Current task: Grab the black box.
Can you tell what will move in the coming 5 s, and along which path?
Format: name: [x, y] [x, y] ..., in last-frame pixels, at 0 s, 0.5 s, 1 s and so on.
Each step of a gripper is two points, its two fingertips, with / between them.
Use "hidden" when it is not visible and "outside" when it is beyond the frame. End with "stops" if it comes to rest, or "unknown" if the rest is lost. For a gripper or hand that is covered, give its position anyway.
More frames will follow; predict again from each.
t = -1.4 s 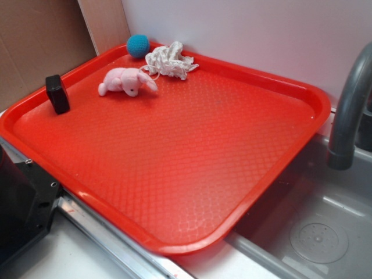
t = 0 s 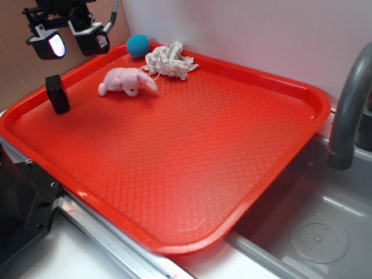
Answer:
black box: [58, 94] [58, 94] [58, 94] [58, 94] [59, 94] [62, 93] [66, 92] [68, 91] [68, 91] [65, 81] [56, 32]
robot's right gripper: [63, 58]/[99, 55] [67, 69]/[104, 57] [61, 86]/[100, 74] [57, 89]/[97, 78] [40, 90]/[79, 78] [52, 90]/[88, 76] [63, 98]/[98, 85] [69, 102]/[99, 92] [71, 101]/[94, 94] [69, 101]/[92, 94] [72, 50]/[95, 41]

